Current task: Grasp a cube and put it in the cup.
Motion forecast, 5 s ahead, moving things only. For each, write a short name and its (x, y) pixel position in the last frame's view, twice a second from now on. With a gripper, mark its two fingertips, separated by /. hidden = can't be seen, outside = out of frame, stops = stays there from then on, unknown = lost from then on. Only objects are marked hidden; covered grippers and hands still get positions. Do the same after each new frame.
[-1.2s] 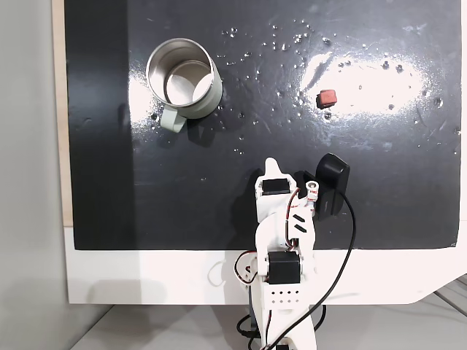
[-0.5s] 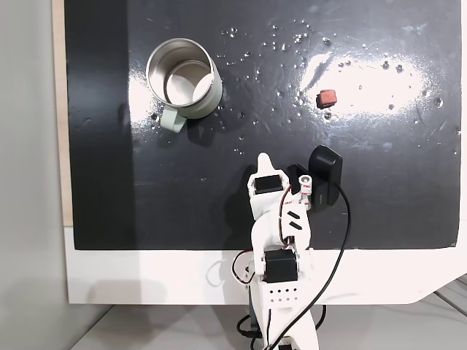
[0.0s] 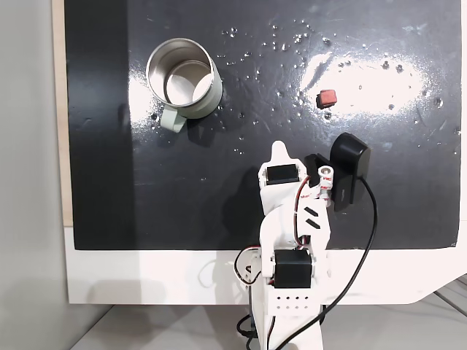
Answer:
small red cube: (327, 98) (327, 98) hidden hidden hidden (327, 98) (327, 98) (327, 98) (328, 98) (331, 98) (331, 90)
gripper: (281, 144)/(281, 144) (309, 118)/(309, 118) (317, 109)/(317, 109) (327, 116)/(327, 114) (326, 121)/(326, 97) (337, 112)/(337, 86) (331, 116)/(330, 93) (331, 114)/(330, 93) (333, 110)/(332, 97) (339, 106)/(339, 99) (339, 100)/(339, 93)

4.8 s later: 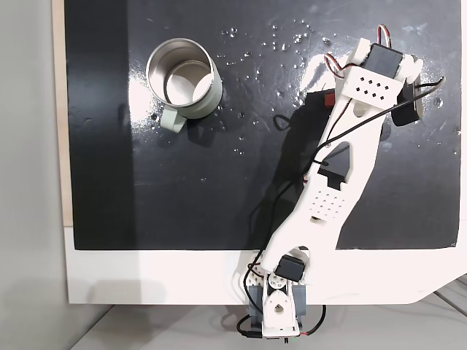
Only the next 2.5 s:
small red cube: (332, 99) (331, 76) hidden hidden hidden hidden
gripper: (339, 107)/(339, 100) (339, 84)/(340, 76) (327, 85)/(327, 76) (243, 79)/(240, 70) (205, 74)/(202, 66) (192, 79)/(186, 69)

